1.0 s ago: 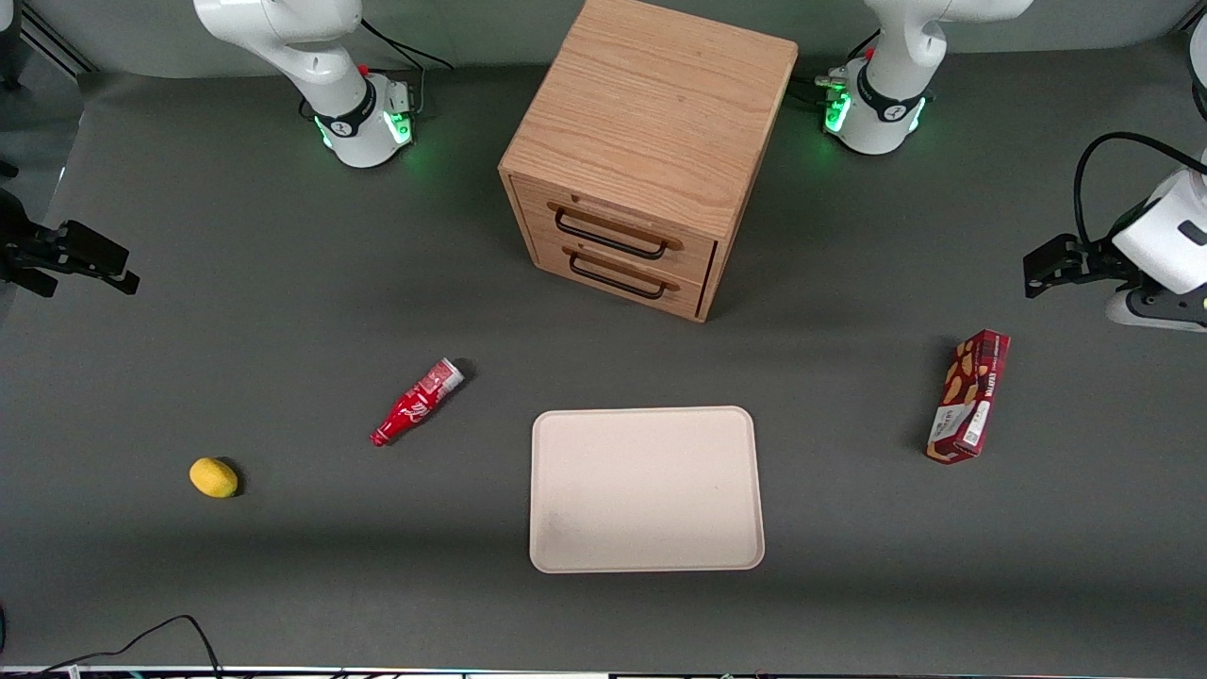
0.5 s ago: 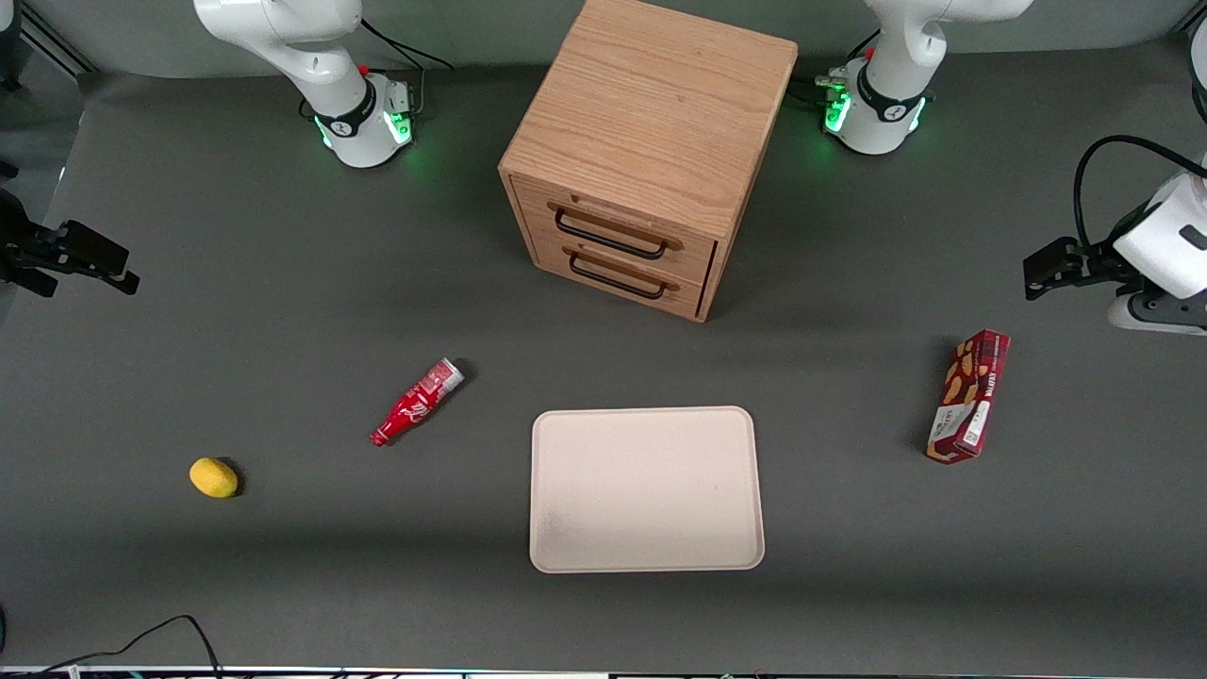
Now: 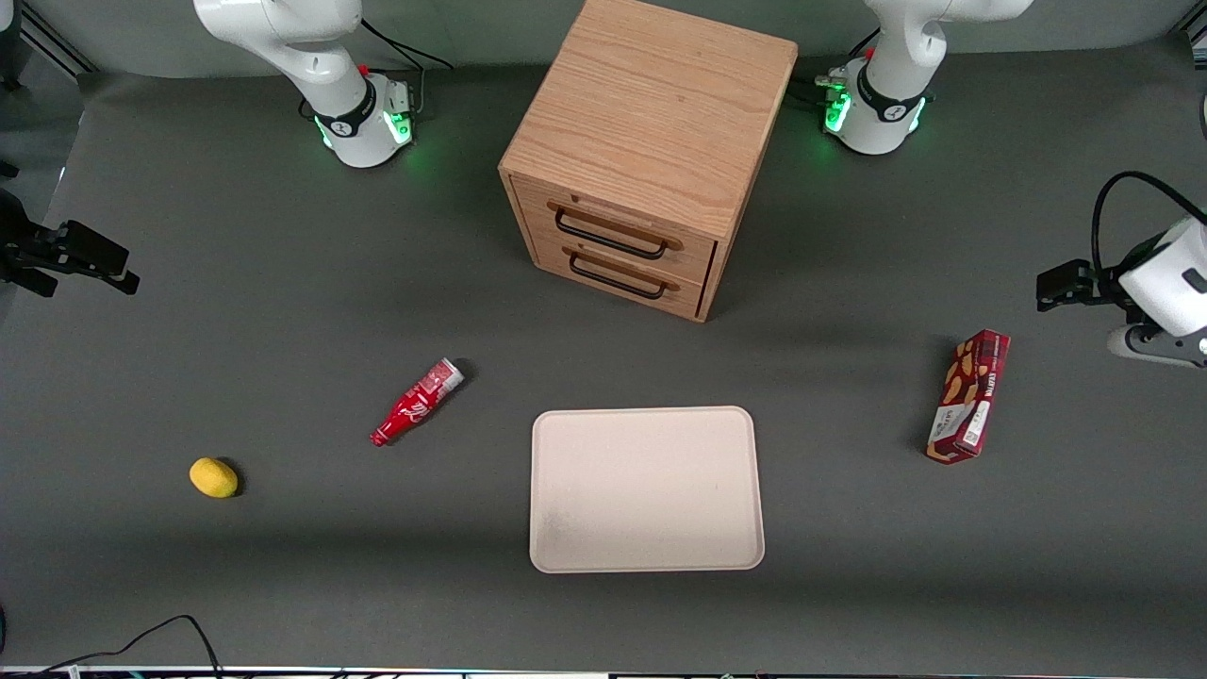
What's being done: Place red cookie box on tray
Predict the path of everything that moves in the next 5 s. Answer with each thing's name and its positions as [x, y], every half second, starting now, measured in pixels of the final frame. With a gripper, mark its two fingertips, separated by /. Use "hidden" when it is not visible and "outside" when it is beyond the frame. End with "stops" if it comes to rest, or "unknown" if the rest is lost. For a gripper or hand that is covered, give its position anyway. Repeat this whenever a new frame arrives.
red cookie box: [968, 396] [968, 396] [968, 396] [968, 396] [967, 397] [966, 397] [966, 398] [1003, 356] [1044, 311] [1020, 306] [884, 369]
gripper: [1041, 305]/[1123, 316] [1022, 342]/[1093, 356] [982, 371]/[1043, 384] [960, 392]/[1018, 405] [956, 396]/[1013, 409] [952, 398]/[997, 408] [967, 405]/[971, 405] [965, 398]/[969, 398] [1026, 339]/[1030, 340] [1064, 302]/[1069, 303] [883, 355]/[887, 356]

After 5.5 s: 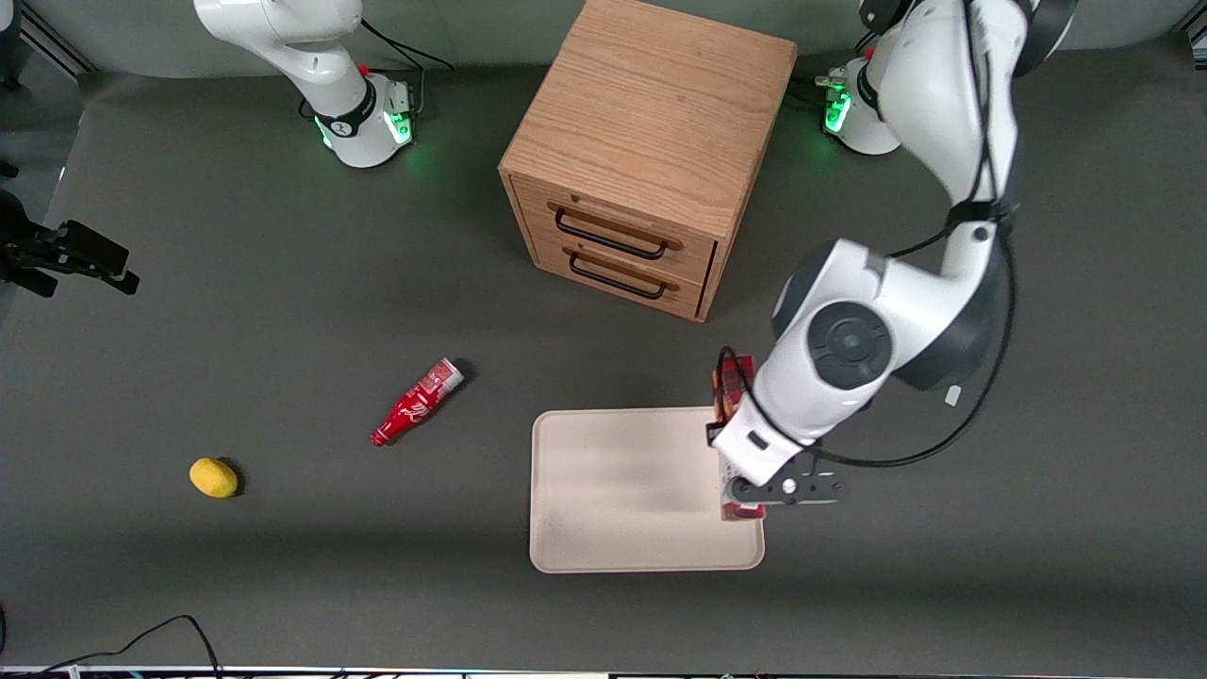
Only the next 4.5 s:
red cookie box: [739, 436] [735, 473] [730, 490] stops
gripper: [740, 451]/[744, 451] [732, 494]/[735, 494] [731, 501]/[734, 501] [714, 502]/[750, 502] [705, 501]/[761, 500] [740, 460]/[804, 458] [843, 401]/[914, 402] [998, 315]/[1075, 313] [1058, 273]/[1140, 270] [1047, 275]/[1127, 273]

